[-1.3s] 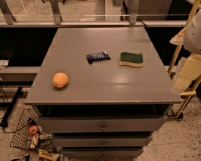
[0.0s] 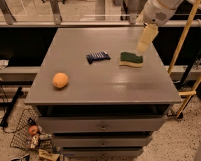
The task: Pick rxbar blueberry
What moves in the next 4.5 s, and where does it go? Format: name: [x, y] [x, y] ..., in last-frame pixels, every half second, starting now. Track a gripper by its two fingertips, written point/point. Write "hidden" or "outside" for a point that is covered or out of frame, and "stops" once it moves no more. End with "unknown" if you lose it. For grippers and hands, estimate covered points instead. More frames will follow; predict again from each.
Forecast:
robot gripper: [138, 55]/[139, 43] [134, 54]/[135, 42] [130, 53]/[132, 41] [116, 57]/[117, 44] [101, 61]/[102, 48] [97, 64]/[98, 50] [97, 64]/[99, 50] [98, 65]/[99, 52] [98, 64]/[100, 53] [99, 61]/[100, 55]

